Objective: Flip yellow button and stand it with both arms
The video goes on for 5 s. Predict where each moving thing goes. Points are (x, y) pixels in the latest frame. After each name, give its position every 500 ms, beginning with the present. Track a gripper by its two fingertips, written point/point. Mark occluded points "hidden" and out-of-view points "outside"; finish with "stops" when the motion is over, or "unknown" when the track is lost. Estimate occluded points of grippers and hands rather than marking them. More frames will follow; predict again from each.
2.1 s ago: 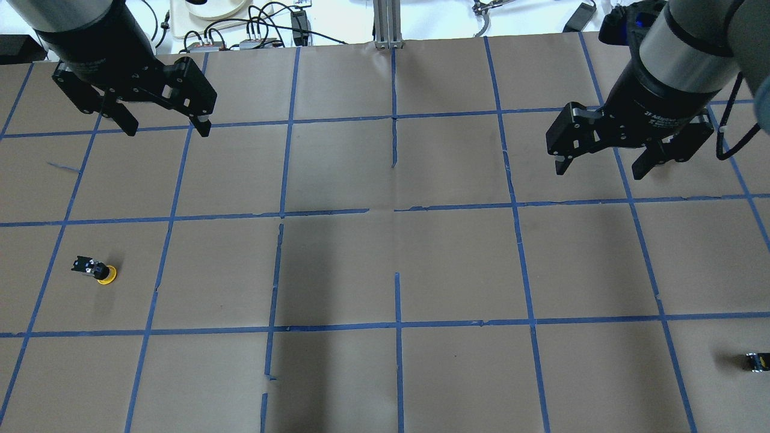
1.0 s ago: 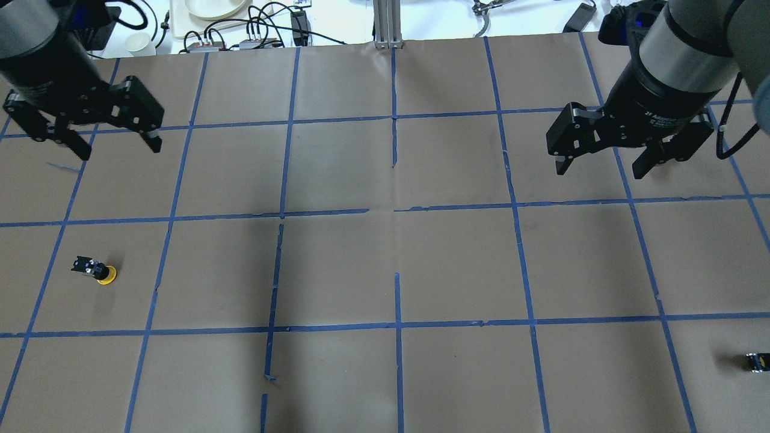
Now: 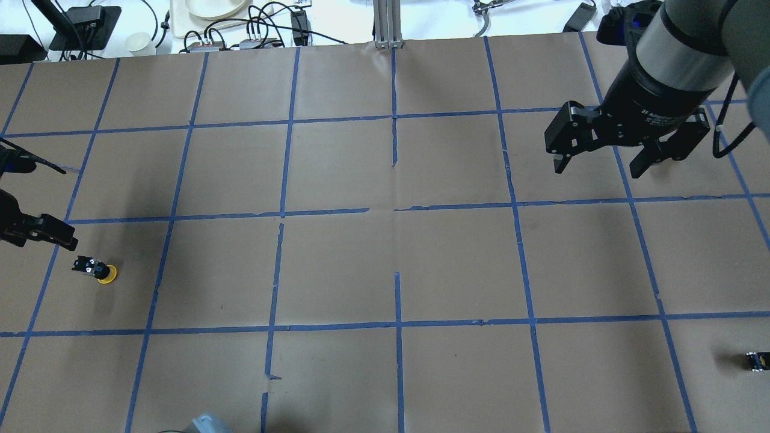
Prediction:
yellow push button: (95, 269) (95, 269) (95, 269) (95, 269) (95, 269) (92, 264) (104, 251) (180, 203) (256, 156) (316, 108) (356, 60)
robot's left gripper: (26, 244)/(73, 248) (61, 272)/(101, 276) (67, 270)/(104, 277) (70, 269)/(102, 275) (73, 266)/(104, 271) (79, 264)/(103, 269) (76, 254)/(94, 257) (119, 213)/(136, 213) (223, 147)/(240, 139) (318, 118)/(330, 100) (352, 70)/(357, 43)
robot's right gripper: (560, 168)/(629, 172) (552, 163)/(620, 175) (522, 144)/(581, 178) (494, 121)/(542, 170) (470, 116)/(513, 171) (460, 108)/(501, 166) (453, 121)/(494, 179) (452, 121)/(492, 179) (436, 86)/(466, 155) (439, 63)/(458, 135) (459, 47)/(471, 116)

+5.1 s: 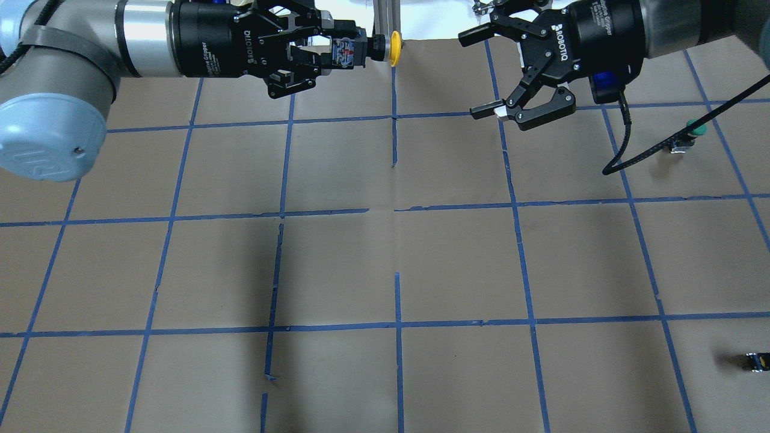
yellow push button: (365, 49) (375, 42) (389, 45) (393, 43) (393, 38) (393, 35) (394, 33) (402, 32) (448, 32) (506, 94) (609, 157)
robot's left gripper: (357, 61)/(360, 32) (369, 52)/(367, 21) (386, 56)/(385, 25) (388, 56)/(387, 25) (388, 49)/(386, 17) (388, 49)/(386, 17) (388, 47)/(385, 15) (379, 64)/outside (374, 65)/outside (356, 82)/(368, 23) (316, 100)/(343, 57)
robot's right gripper: (459, 45)/(470, 113) (442, 18)/(448, 86) (414, 9)/(418, 76) (412, 7)/(416, 74) (411, 10)/(414, 74) (405, 28)/(406, 59) (406, 25)/(407, 56) (410, 25)/(411, 55) (466, 30)/(468, 59) (506, 82)/(517, 107) (600, 143)/(619, 152)

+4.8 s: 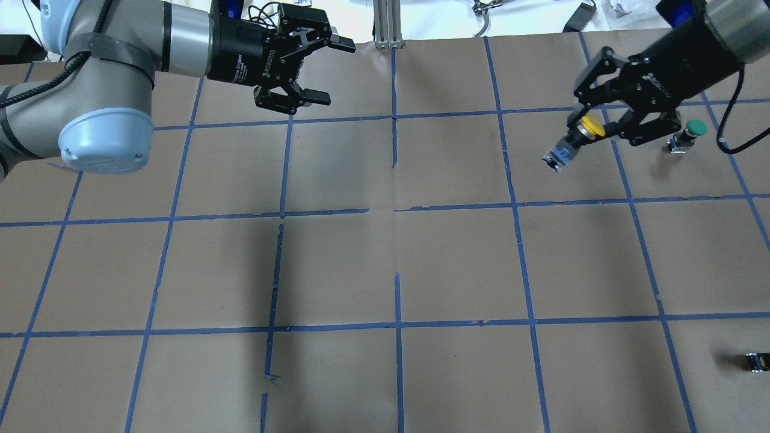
yellow push button: (573, 142) (672, 182) (712, 191) (722, 205) (728, 216) (726, 223) (717, 231) stops
robot's left gripper: (333, 96)/(355, 48) (275, 110)/(311, 75) (206, 122)/(256, 102) (174, 126)/(232, 117) (175, 127)/(233, 119) (172, 124)/(231, 116) stops
robot's right gripper: (563, 122)/(580, 138) (663, 170)/(680, 167) (705, 187)/(714, 174) (724, 206)/(726, 190) (725, 222)/(723, 205) (721, 231)/(716, 214) (717, 236)/(711, 219) (720, 246)/(708, 210) (735, 236)/(729, 195) (728, 204)/(754, 170) (669, 175)/(726, 170)

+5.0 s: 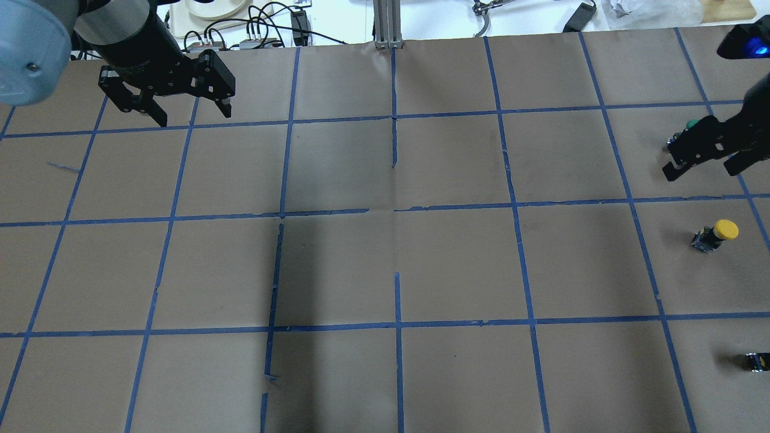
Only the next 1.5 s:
robot's right gripper: (672, 177)/(728, 171) (591, 155)/(664, 167) (573, 179)/(649, 187) (569, 189)/(644, 197)

